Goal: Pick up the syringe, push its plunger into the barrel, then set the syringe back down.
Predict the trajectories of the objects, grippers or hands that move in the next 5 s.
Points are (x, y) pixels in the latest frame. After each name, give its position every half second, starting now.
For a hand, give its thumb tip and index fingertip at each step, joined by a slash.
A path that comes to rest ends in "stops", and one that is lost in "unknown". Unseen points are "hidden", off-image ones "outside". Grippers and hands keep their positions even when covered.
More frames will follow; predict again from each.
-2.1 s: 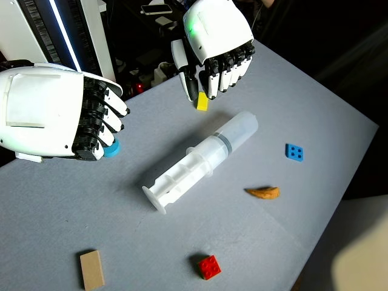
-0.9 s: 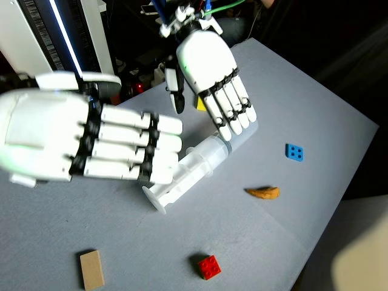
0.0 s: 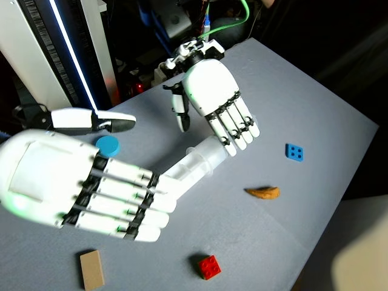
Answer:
large translucent plastic syringe: (203, 160) (203, 160) (203, 160) (203, 160) (203, 160) (203, 160) (203, 160) (201, 157) (198, 153) (193, 146) (207, 141)
left robot hand: (135, 122)/(181, 187) (142, 124)/(186, 195) (140, 113)/(188, 180) (140, 112)/(186, 178) (140, 111)/(187, 178) (140, 110)/(187, 177) (139, 110)/(186, 177) (139, 110)/(186, 176) (139, 110)/(186, 176) (131, 85)/(180, 167) (122, 98)/(158, 189)
right robot hand: (184, 131)/(233, 155) (186, 138)/(233, 161) (191, 146)/(238, 168) (194, 151)/(241, 173) (196, 153)/(243, 174) (196, 153)/(242, 174) (199, 151)/(241, 173) (204, 144)/(235, 166) (202, 139)/(227, 158) (198, 137)/(213, 163) (215, 129)/(231, 155)

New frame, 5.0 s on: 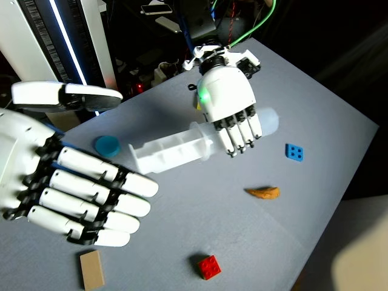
large translucent plastic syringe: (207, 141) (215, 138) (224, 135) (232, 132) (234, 133) (246, 127) (253, 123) (260, 118) (264, 115) (266, 112) (263, 114)
left robot hand: (122, 98)/(158, 189) (127, 88)/(161, 181) (132, 79)/(165, 173) (138, 69)/(169, 165) (162, 87)/(180, 175) (185, 84)/(198, 169) (200, 76)/(213, 158) (214, 67)/(227, 147) (223, 58)/(236, 135) (229, 50)/(242, 124) (221, 59)/(235, 137)
right robot hand: (215, 129)/(231, 155) (221, 125)/(241, 151) (227, 121)/(251, 147) (233, 117)/(261, 142) (234, 118)/(265, 143) (242, 113)/(275, 136) (244, 110)/(278, 133) (246, 109)/(280, 131) (245, 108)/(278, 132) (241, 109)/(273, 135) (238, 111)/(269, 138)

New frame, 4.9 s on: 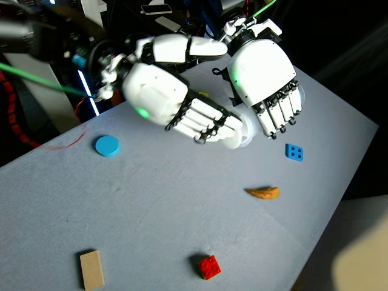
large translucent plastic syringe: (266, 113) (254, 118) (222, 138) (227, 138) (226, 142) (227, 145) (220, 153) (217, 157) stops
left robot hand: (227, 49)/(242, 124) (194, 100)/(207, 192) (212, 110)/(241, 203) (212, 111)/(246, 192) (202, 116)/(239, 187) (199, 115)/(238, 181) (199, 113)/(239, 179) (199, 114)/(239, 180) (199, 116)/(237, 180) (198, 121)/(220, 174) (196, 135)/(199, 165)
right robot hand: (239, 110)/(270, 136) (232, 113)/(261, 142) (209, 138)/(224, 165) (212, 140)/(229, 164) (210, 146)/(228, 170) (210, 148)/(229, 172) (199, 154)/(234, 179) (187, 156)/(237, 190) (190, 152)/(247, 180) (220, 131)/(266, 146) (233, 122)/(256, 121)

